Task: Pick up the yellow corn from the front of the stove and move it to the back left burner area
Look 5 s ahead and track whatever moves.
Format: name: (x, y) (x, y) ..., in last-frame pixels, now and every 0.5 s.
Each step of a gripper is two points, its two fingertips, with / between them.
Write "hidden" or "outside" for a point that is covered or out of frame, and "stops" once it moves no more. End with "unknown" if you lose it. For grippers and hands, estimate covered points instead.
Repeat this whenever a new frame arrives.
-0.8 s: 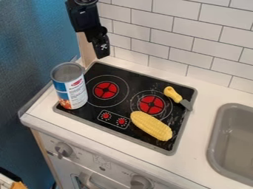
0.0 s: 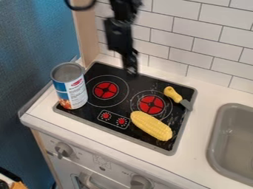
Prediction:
yellow corn cob: (151, 126) (151, 126) (151, 126) (151, 126) (151, 126) (145, 110) (123, 83) (107, 65) (109, 66) (112, 69) (113, 71)
black robot gripper: (132, 77)/(133, 67) (140, 104)/(147, 90) (147, 132)/(161, 112) (146, 140)/(157, 119) (147, 140)/(156, 122) (141, 123)/(152, 106) (117, 95)/(131, 80) (99, 74)/(115, 64) (101, 74)/(116, 66) (105, 77)/(119, 69) (106, 80)/(121, 70)

